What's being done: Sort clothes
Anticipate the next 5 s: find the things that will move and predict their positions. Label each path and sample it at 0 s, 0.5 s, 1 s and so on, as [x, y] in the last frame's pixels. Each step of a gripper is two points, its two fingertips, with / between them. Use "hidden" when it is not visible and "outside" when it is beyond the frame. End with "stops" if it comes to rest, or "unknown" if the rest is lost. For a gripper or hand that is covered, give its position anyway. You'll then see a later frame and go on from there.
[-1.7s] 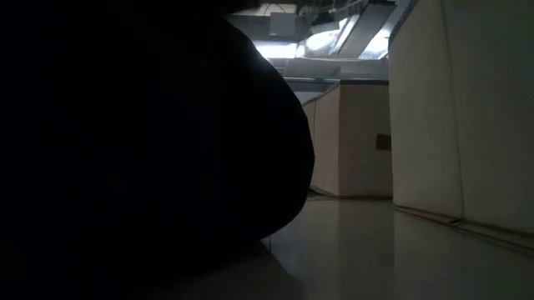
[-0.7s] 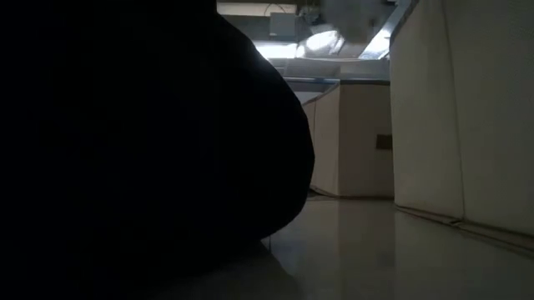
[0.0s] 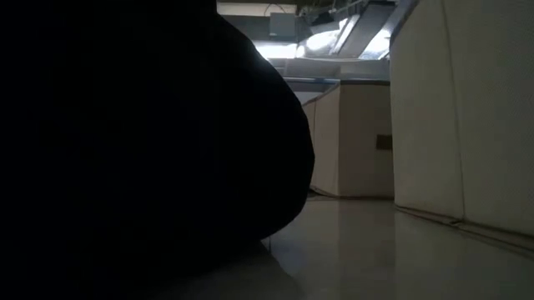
large black garment: [146, 142] [146, 142] [146, 142] [146, 142] [146, 142] [146, 142] [143, 144] [127, 154] [116, 154] [111, 154] [108, 154]
right gripper: outside outside outside outside outside outside outside [154, 156]/[199, 158] [148, 197]/[192, 193] [143, 199]/[172, 196] [144, 194]/[157, 195]

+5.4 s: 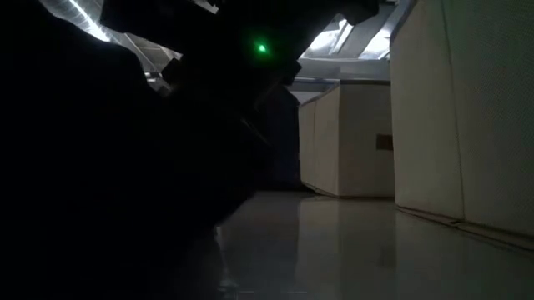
large black garment: [107, 152] [113, 143] [150, 133] [249, 127] [317, 121] [356, 112] [361, 121] [363, 124] [364, 122] stops
left gripper: outside outside outside [9, 121]/[2, 128] [20, 119]/[11, 126] [33, 115]/[24, 122] [39, 115]/[29, 122] [43, 114]/[34, 121] [50, 114]/[42, 122] [57, 115]/[47, 122] [57, 115]/[47, 122]
right gripper: [138, 187]/[149, 189] [159, 125]/[169, 127] outside outside outside outside outside outside outside outside outside

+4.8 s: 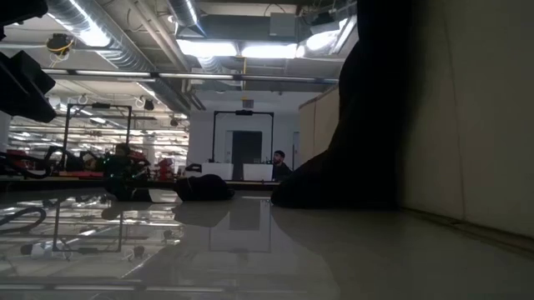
large black garment: [365, 121] [365, 121] [365, 121] [374, 121] [350, 112] [346, 29] [396, 10] [446, 21] hidden hidden hidden

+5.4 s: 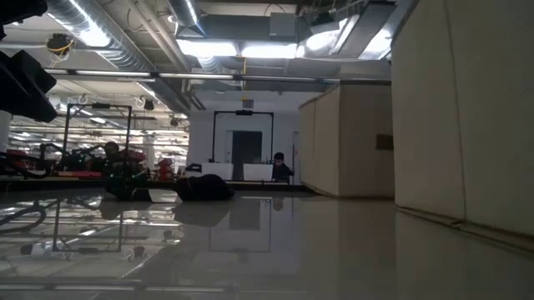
black sock: [204, 188] [204, 188] [204, 188] [204, 186] [275, 116] [347, 46] [390, 4] hidden hidden hidden hidden
dark patterned sock: [130, 190] [130, 190] [130, 190] [132, 190] [139, 193] [146, 196] [150, 198] stops
right gripper: outside [189, 91]/[205, 95] [189, 187]/[205, 188] [196, 187]/[201, 187] outside outside outside outside outside outside outside

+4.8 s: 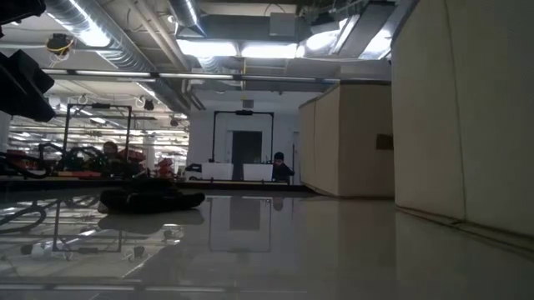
dark patterned sock: [150, 198] [150, 198] [185, 141] [220, 83] [240, 48] hidden hidden hidden hidden hidden hidden
left gripper: [56, 115]/[46, 122] [55, 116]/[46, 123] [57, 115]/[47, 122] [58, 113]/[48, 121] [59, 112]/[49, 120] [60, 112]/[50, 120] [89, 110]/[81, 117] [118, 108]/[111, 115] [149, 101]/[144, 108] [184, 79]/[182, 85] [180, 68]/[178, 74]

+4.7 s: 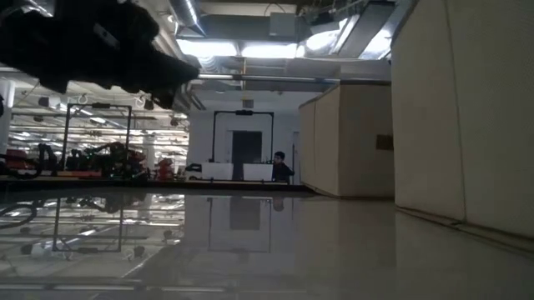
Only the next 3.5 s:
left gripper: [199, 70]/[197, 76] [168, 67]/[166, 73] [150, 66]/[149, 70] [145, 67]/[143, 71] [139, 67]/[138, 71] stops

